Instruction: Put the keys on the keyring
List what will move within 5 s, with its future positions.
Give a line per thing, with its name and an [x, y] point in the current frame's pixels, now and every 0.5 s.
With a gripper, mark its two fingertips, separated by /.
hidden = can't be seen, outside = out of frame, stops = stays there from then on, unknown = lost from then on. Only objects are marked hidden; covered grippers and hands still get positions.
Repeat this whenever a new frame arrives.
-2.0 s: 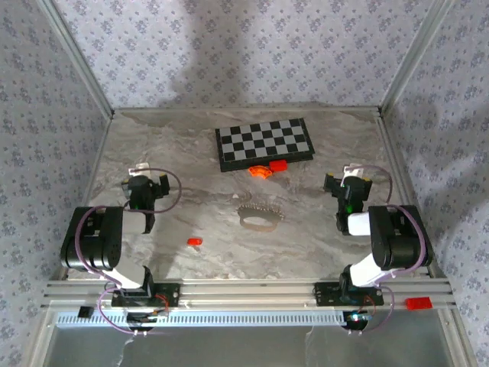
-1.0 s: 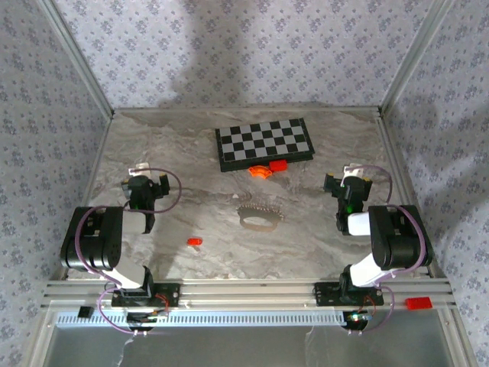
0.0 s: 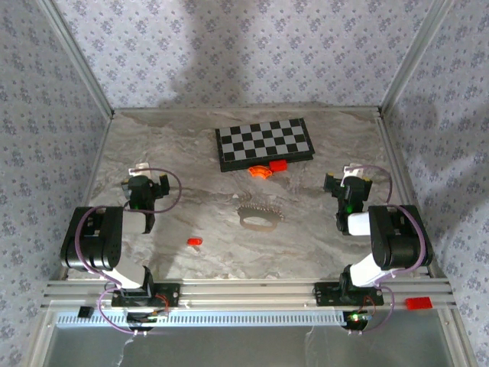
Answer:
robot's left gripper: [133, 181]/[159, 176] [132, 181]/[158, 176] [133, 181]/[159, 176] [131, 175]/[159, 171] [146, 171]/[172, 165] [200, 202]/[221, 209] [225, 212]/[243, 222] [249, 207]/[263, 215] [255, 204]/[266, 210] [243, 201]/[255, 207] [236, 201]/[247, 207]
robot's right gripper: [334, 175]/[360, 179] [334, 175]/[360, 179] [333, 175]/[360, 179] [329, 174]/[357, 176] [304, 147]/[335, 145] [277, 207]/[301, 200] [288, 217]/[307, 219] [287, 217]/[300, 219] [279, 216]/[291, 215] [276, 218]/[287, 216] [274, 219]/[284, 217]

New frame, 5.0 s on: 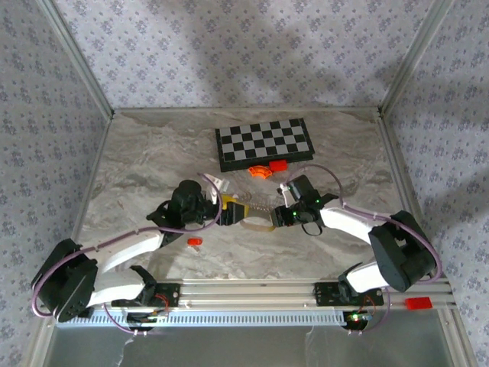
metal keyring holder with small rings: [260, 217] [260, 217] [260, 217] [260, 217] [257, 216] [250, 217] [241, 222] [266, 227] [261, 234] [245, 237] [248, 236]
robot's left gripper: [235, 201]/[247, 207] [233, 202]/[244, 207] [231, 201]/[243, 206] [230, 201]/[242, 207] [230, 201]/[242, 207] [229, 199]/[238, 205] [236, 200]/[241, 213] [239, 212]/[241, 230] [240, 210]/[242, 223] [245, 214]/[246, 224] [247, 215]/[247, 221]
robot's right gripper: [274, 219]/[284, 217] [276, 219]/[283, 217] [278, 219]/[283, 217] [279, 218]/[283, 217] [281, 218]/[281, 218] [269, 208]/[269, 208] [256, 210]/[256, 210] [252, 209]/[252, 209] [252, 218]/[252, 217] stops

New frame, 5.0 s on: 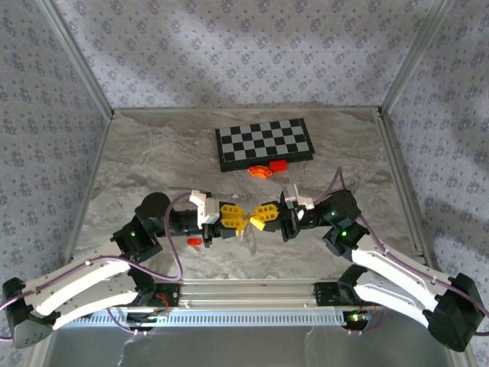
metal keyring holder with small rings: [248, 236] [258, 236] [255, 236] [252, 236] [245, 235] [245, 239] [248, 239] [248, 237] [253, 236] [248, 240] [245, 242]
robot's left gripper: [247, 215]/[247, 221] [248, 216]/[249, 218] [247, 216]/[247, 216] [242, 216]/[242, 216] [242, 222]/[242, 222] [242, 224]/[242, 224] [243, 225]/[243, 225] [231, 218]/[234, 228] [244, 215]/[246, 227] [243, 219]/[244, 227] [241, 221]/[243, 230]
robot's right gripper: [251, 218]/[251, 218] [251, 219]/[251, 218] [253, 223]/[252, 212] [258, 225]/[259, 214] [253, 230]/[255, 220] [248, 229]/[249, 221] [247, 226]/[247, 226] [252, 221]/[252, 220] [253, 217]/[253, 217] [251, 229]/[251, 229] [250, 233]/[250, 232]

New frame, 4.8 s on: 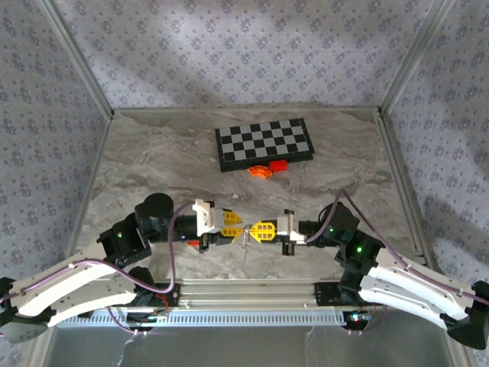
robot's right gripper: [250, 232]/[250, 232] [250, 230]/[250, 230] [248, 229]/[249, 229] [247, 227]/[247, 227] [246, 227]/[246, 227] [246, 227]/[246, 227] [244, 227]/[244, 226] [245, 232]/[248, 217] [252, 231]/[254, 218] [250, 230]/[251, 222] [249, 225]/[249, 225]

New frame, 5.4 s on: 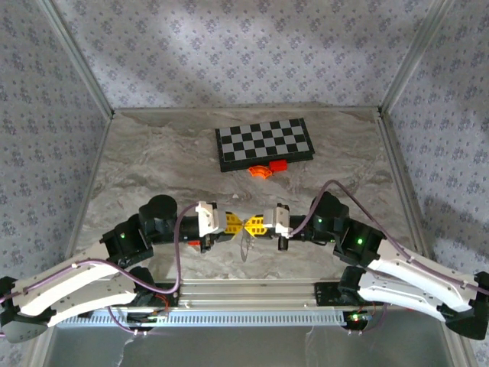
metal keyring holder with small rings: [245, 241] [240, 238] [234, 234] [231, 224] hidden hidden hidden hidden hidden hidden hidden
robot's left gripper: [241, 222]/[242, 225] [240, 225]/[240, 225] [232, 220]/[232, 220] [218, 203]/[218, 203] [200, 190]/[200, 190] [180, 182]/[180, 182] [172, 178]/[172, 178] [167, 176]/[167, 176] stops
robot's right gripper: [246, 227]/[246, 227] [244, 231]/[245, 226] [250, 225]/[258, 198] [244, 220]/[257, 199] [226, 234]/[236, 216] [207, 238]/[216, 225] [193, 243]/[201, 233] [186, 244]/[193, 235] [185, 243]/[191, 236] [186, 241]/[191, 235] [189, 239]/[191, 236]

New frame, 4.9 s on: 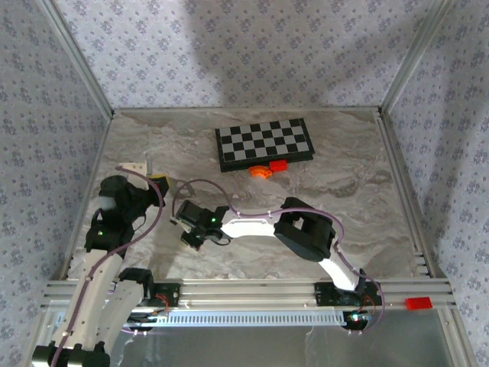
metal keyring holder with small rings: hidden [167, 193] [173, 195] [189, 202] [204, 208] [208, 207] [206, 212] [208, 209] [202, 209] [204, 211] [208, 213]
key with red tag: hidden [224, 241] [239, 237] stops
robot's left gripper: [165, 176]/[165, 176] [165, 176]/[165, 176] [169, 178]/[169, 178] [192, 190]/[192, 190] [201, 196]/[201, 196] stops
robot's right gripper: [188, 239]/[191, 235] [215, 233]/[216, 233] [241, 229]/[243, 228] [251, 232]/[259, 226] [254, 245]/[266, 235] [248, 245]/[257, 236] [242, 249]/[249, 242] [248, 239]/[255, 230] [249, 244]/[253, 236] [248, 239]/[249, 238] [251, 239]/[251, 238]

